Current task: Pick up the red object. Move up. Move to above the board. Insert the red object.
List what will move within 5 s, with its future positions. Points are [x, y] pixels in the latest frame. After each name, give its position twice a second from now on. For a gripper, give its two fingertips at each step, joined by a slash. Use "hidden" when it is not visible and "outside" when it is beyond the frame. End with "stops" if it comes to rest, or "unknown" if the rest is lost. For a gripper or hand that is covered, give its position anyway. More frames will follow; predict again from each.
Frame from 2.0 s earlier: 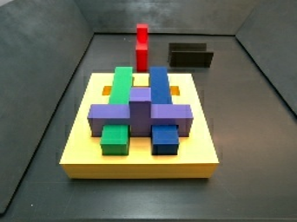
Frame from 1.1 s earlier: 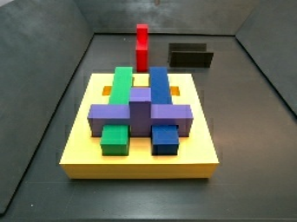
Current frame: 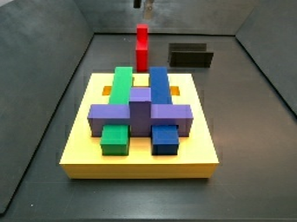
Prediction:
red three-pronged block: [142, 48] [142, 48] [142, 48] [143, 49] [143, 49] [144, 49] [145, 46] [143, 19] hidden hidden [186, 2]
robot gripper: [148, 19]/[137, 8] [144, 31]/[142, 18] [144, 35]/[142, 24] [144, 39]/[143, 29] [144, 40]/[143, 34] [145, 40]/[144, 34] [145, 37]/[144, 30] outside outside outside outside

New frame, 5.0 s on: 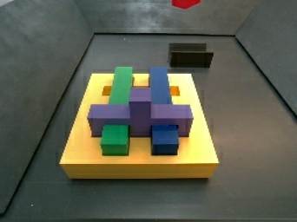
red three-pronged block: [186, 2] [190, 1] [194, 0] [153, 3] [141, 29] [143, 45] [145, 57] [146, 57] [142, 57] [144, 67] [145, 68]
robot gripper: outside outside outside outside [129, 25]/[155, 26] [131, 36]/[156, 36] [134, 49]/[158, 49] [135, 49]/[158, 49] [131, 49]/[155, 49] [134, 59]/[156, 59] [134, 61]/[156, 61]

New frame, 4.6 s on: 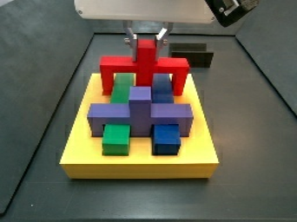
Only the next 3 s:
red three-pronged block: [145, 69] [144, 68] [144, 68] [144, 68] [143, 71] [143, 73] [143, 76]
robot gripper: [135, 61]/[157, 61] [134, 61]/[156, 61] [134, 61]/[156, 61] [133, 61]/[155, 61] [133, 64]/[155, 64] [133, 67]/[155, 68] [133, 69]/[155, 70]

